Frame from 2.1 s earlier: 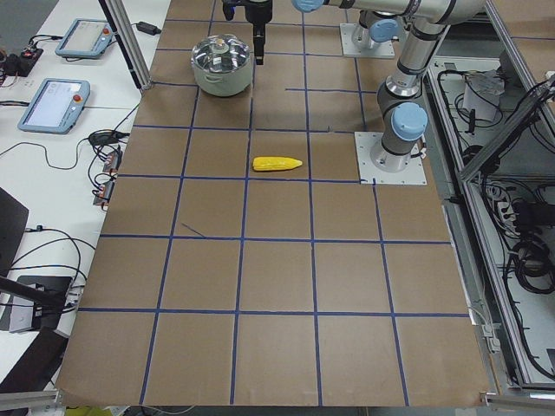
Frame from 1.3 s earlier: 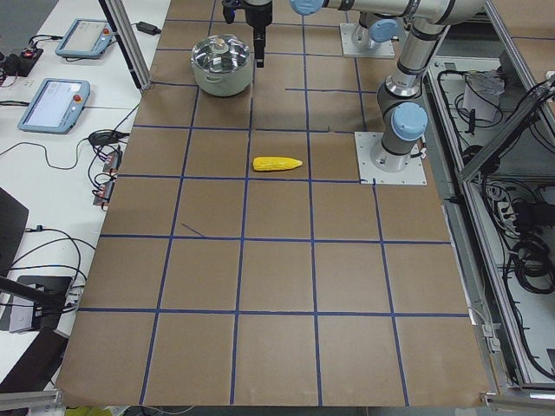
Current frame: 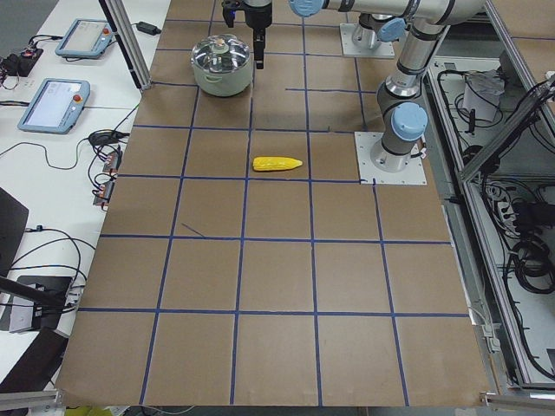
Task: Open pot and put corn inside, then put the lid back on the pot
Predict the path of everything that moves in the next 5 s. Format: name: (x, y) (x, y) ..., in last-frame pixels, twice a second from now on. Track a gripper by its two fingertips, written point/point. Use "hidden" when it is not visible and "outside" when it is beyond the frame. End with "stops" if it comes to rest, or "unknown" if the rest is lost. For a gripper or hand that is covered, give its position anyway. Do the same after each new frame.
robot's left gripper: (260, 69)/(261, 51) (259, 69)/(260, 51) (259, 70)/(261, 52) (259, 70)/(260, 52) (259, 71)/(260, 53) (259, 71)/(260, 53) (259, 71)/(260, 53) (259, 70)/(260, 52) (259, 70)/(260, 52) (259, 71)/(260, 53) (261, 103)/(263, 83)
robot's right gripper: (239, 20)/(237, 7) (229, 40)/(227, 27) (228, 44)/(225, 31) (227, 47)/(227, 34) (226, 50)/(228, 37) (224, 51)/(225, 38) (223, 51)/(224, 38) (223, 50)/(224, 41) (223, 49)/(224, 42) (220, 36)/(221, 28) outside

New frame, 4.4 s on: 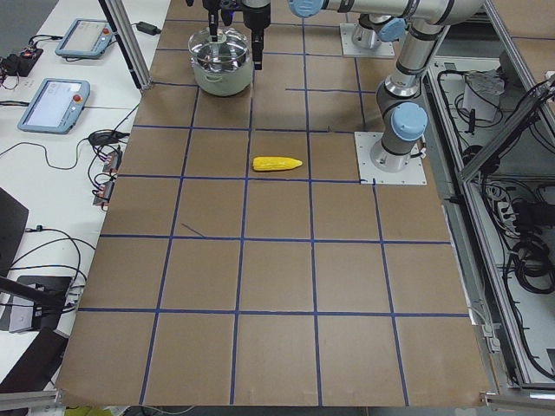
yellow corn cob: (276, 164) (276, 164) (276, 164) (274, 160) (272, 155) (269, 151) (254, 115) (236, 73) (225, 52) (219, 47) (220, 52)
robot's left gripper: (258, 70)/(260, 52) (261, 96)/(263, 77) (264, 139)/(265, 120) (268, 165)/(268, 146) (270, 172)/(270, 157) (265, 162)/(265, 154) (247, 113)/(247, 108) (228, 70)/(228, 65) (214, 49)/(215, 44) stops
robot's right gripper: (220, 40)/(221, 32) outside outside outside outside outside outside outside outside stops

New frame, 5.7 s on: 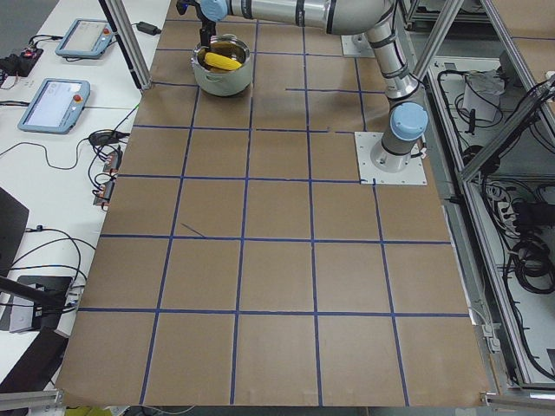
glass pot lid: hidden hidden hidden (229, 42) (227, 50) (226, 51) (225, 52) stops
robot's left gripper: (209, 51)/(214, 35) (222, 61)/(225, 44) (244, 73)/(246, 57) (248, 73)/(250, 55) (246, 67)/(248, 49) stops
robot's right gripper: outside outside (226, 19)/(227, 12) (232, 34)/(233, 27) (231, 44)/(231, 37) (229, 47)/(230, 40) (228, 47)/(229, 40) stops

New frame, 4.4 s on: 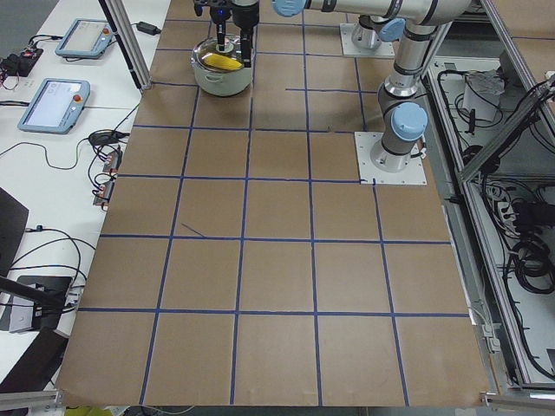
robot's right gripper: (227, 49)/(228, 42) (225, 49)/(225, 42) (224, 49)/(224, 42) (224, 49)/(224, 42) (222, 49)/(223, 41) (220, 49)/(220, 42) (220, 50)/(221, 40) (220, 38)/(221, 24) (231, 3)/outside outside outside

